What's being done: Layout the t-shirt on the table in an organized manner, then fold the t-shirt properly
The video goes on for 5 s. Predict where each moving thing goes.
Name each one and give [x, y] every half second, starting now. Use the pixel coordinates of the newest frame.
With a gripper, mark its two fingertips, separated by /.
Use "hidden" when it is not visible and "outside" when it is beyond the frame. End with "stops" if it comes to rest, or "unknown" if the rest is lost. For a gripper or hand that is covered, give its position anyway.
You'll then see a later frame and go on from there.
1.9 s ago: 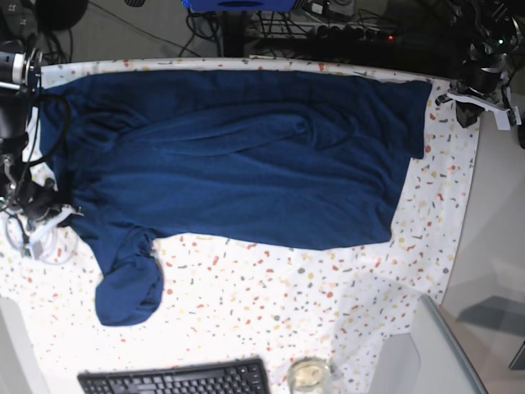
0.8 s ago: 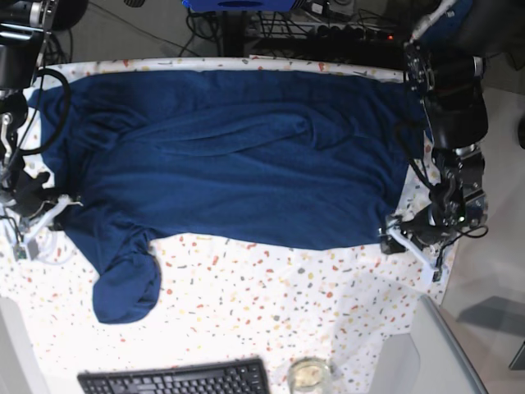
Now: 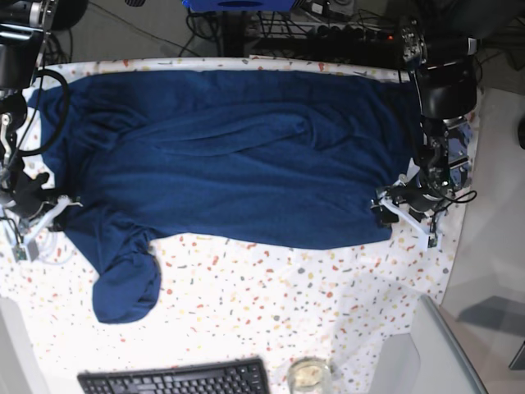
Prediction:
navy blue t-shirt: [228, 163] [226, 159] [224, 154] [222, 153] [220, 151] [220, 151] [220, 151] [220, 152] [223, 156] [227, 159] [228, 160]
robot's left gripper: [409, 216]/[382, 220] [393, 196]/[392, 196] [406, 187]/[405, 187] [398, 153]/[396, 153] [408, 149]/[392, 149] [443, 187]/[410, 192] [413, 189]/[388, 193] [393, 199]/[392, 199] [379, 247]/[378, 247] [387, 272]/[386, 273] [385, 259]/[384, 259]
robot's right gripper: [60, 232]/[59, 232] [61, 226]/[60, 226] [61, 225]/[60, 225] [61, 225]/[60, 225] [61, 225]/[60, 225] [64, 225]/[64, 225] [65, 224]/[64, 224] [65, 224]/[64, 224] [61, 241]/[60, 241] [53, 251]/[52, 251] [75, 250]/[44, 240]

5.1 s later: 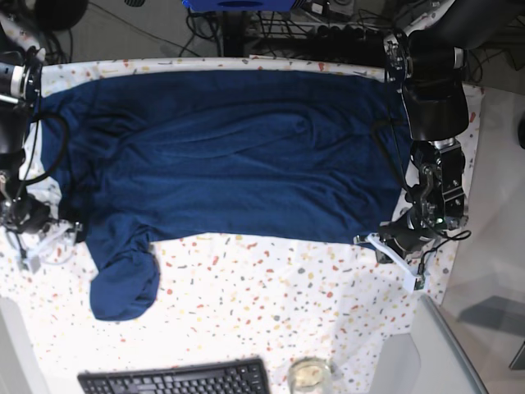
navy blue t-shirt: [228, 160] [228, 160] [230, 162] [231, 164] [228, 159] [219, 144] [216, 140] stops
robot's left gripper: [385, 259]/[384, 259] [388, 259]/[387, 259] [390, 264]/[389, 265] [397, 279]/[395, 280] [404, 241]/[403, 241] [427, 175]/[426, 175] [419, 145]/[417, 145] [417, 142]/[416, 142] [508, 143]/[472, 151] outside/[497, 125] [523, 105]/[492, 118]
robot's right gripper: [81, 242]/[50, 234] [76, 242]/[75, 241] [73, 260]/[72, 260] [63, 251]/[63, 251] [61, 231]/[61, 231] [63, 198]/[62, 198] [69, 174]/[69, 174] [71, 177]/[45, 178] [82, 244]/[50, 234] [96, 241]/[68, 230] [85, 235]/[85, 235]

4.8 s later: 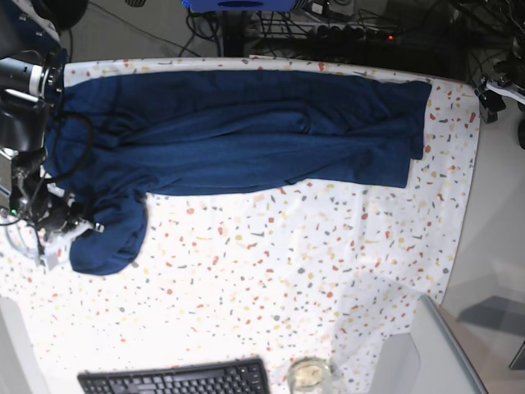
robot's left gripper: [523, 107]/[493, 119] [523, 105]/[492, 118] [523, 106]/[493, 118] outside/[497, 120] outside/[496, 121] [515, 97]/[487, 111] [514, 95]/[487, 108] [514, 94]/[486, 108] [497, 90]/[466, 97] [390, 131]/[350, 121] [344, 136]/[340, 135]
robot's right gripper: [87, 235]/[85, 235] [68, 253]/[67, 253] [80, 206]/[79, 206] [14, 166]/[14, 166] outside [241, 154]/[241, 155] [342, 136]/[342, 136] [353, 154]/[352, 154] [328, 134]/[308, 178] [211, 166]/[178, 189] [201, 166]/[167, 187]

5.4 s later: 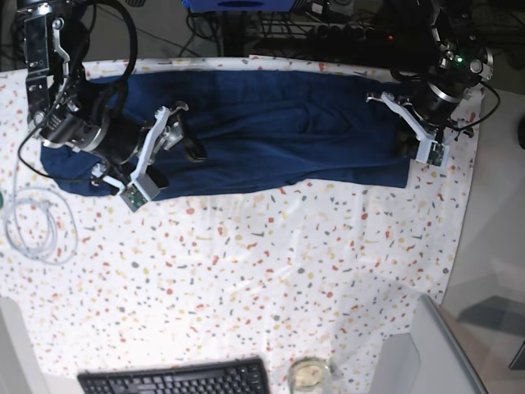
robot's left gripper: [401, 154]/[401, 154] [400, 136]/[400, 135] [403, 131]/[402, 131] [401, 131]/[400, 131] [401, 128]/[400, 128] [402, 129]/[401, 129] [407, 160]/[406, 159] [404, 159]/[403, 159] [429, 160]/[398, 152] [458, 137]/[434, 139] [451, 145]/[436, 148]
robot's right gripper: [201, 165]/[167, 187] [122, 208]/[101, 210] [70, 165]/[69, 165] [68, 196]/[67, 196] [56, 177]/[55, 177] [48, 180]/[47, 180] [45, 185]/[44, 184] [45, 183]/[44, 183] [45, 182]/[45, 182] [63, 177]/[62, 177] [67, 177]/[67, 177]

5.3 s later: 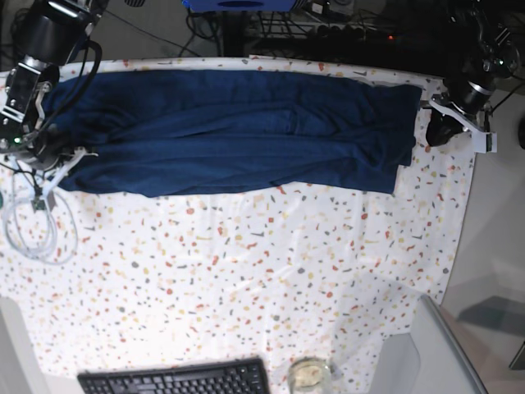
navy blue t-shirt: [221, 131] [221, 131] [221, 131] [221, 131] [234, 132] [246, 134] [230, 135] [217, 135] [208, 135] stops
robot's left gripper: [437, 144]/[437, 144] [448, 136]/[416, 142] [432, 140]/[402, 148] [406, 155]/[374, 160] [391, 150]/[388, 150] [446, 154]/[442, 154] [321, 147]/[316, 145] [270, 153]/[265, 151] [244, 160]/[240, 158] [239, 160]/[234, 158] [234, 161]/[216, 153]
robot's right gripper: [68, 177]/[67, 177] [68, 177]/[67, 176] [68, 177]/[67, 177] [68, 177]/[68, 177] [68, 176]/[67, 176] [68, 176]/[67, 176] [64, 179]/[64, 179] [46, 180]/[45, 180] [47, 179]/[46, 179] [48, 179]/[47, 179] [49, 174]/[49, 174]

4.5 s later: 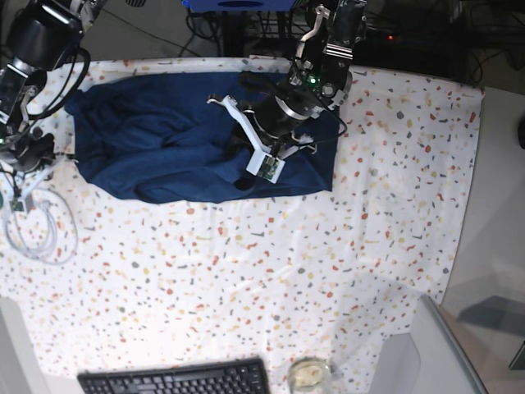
robot's left gripper: [239, 160]/[234, 158] [234, 161]/[216, 153] [194, 159]/[175, 146] [278, 146]/[277, 146] [245, 121]/[245, 121] [219, 108]/[219, 108] [278, 130]/[277, 130] [209, 97]/[209, 97] [233, 156]/[233, 156] [222, 180]/[222, 180] [343, 165]/[343, 165]
robot's right gripper: [48, 179]/[47, 179] [49, 174]/[49, 174] [47, 174]/[47, 174] [50, 170]/[49, 170] [48, 170]/[48, 170] [48, 170]/[47, 170] [49, 170]/[49, 170] [47, 170]/[46, 170] [47, 170]/[46, 170] [50, 170]/[50, 170] [98, 178]/[65, 178]

